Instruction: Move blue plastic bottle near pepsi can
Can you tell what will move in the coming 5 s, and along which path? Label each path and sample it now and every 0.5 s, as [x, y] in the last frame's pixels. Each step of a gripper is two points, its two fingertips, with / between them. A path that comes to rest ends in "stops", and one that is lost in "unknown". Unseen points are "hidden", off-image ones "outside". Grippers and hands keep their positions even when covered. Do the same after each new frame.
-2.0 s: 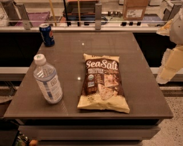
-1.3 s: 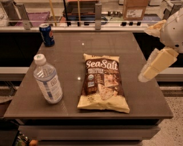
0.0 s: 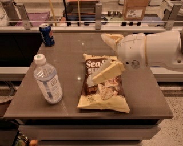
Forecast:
clear plastic water bottle: [48, 80] [48, 80] [48, 80] [48, 80] [48, 80] [48, 80] [48, 80] [47, 81] [45, 82] [46, 76] [51, 60]
robot gripper: [89, 83]/[102, 36] [77, 81]/[92, 36] [73, 81]/[87, 37] [69, 82]/[83, 39] [59, 84]/[77, 42] [45, 88]/[65, 45] [31, 97]/[53, 51] [24, 93]/[41, 59] [23, 88]/[38, 62] [25, 80]/[39, 57] [31, 63]/[45, 41]

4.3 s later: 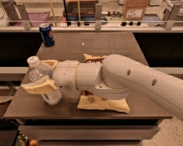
clear plastic water bottle: [44, 82] [50, 65] [55, 49] [63, 30] [67, 20] [67, 15] [66, 19] [66, 24] [65, 28] [66, 29] [67, 29]
robot gripper: [23, 86]/[37, 62] [29, 68]/[43, 46] [35, 51]/[49, 30] [45, 29]/[60, 12] [51, 16]/[65, 4] [53, 10]/[66, 1] [53, 14]/[65, 5] [53, 19]/[65, 11] [53, 23]/[65, 15] [55, 24]/[65, 17] [56, 25]/[66, 17]

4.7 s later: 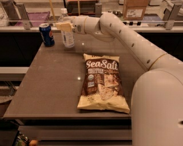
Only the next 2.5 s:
robot gripper: [56, 24]/[66, 17] [56, 25]/[66, 18] [56, 25]/[66, 18] [56, 25]/[66, 18] [56, 25]/[66, 18] [53, 32]/[70, 17]

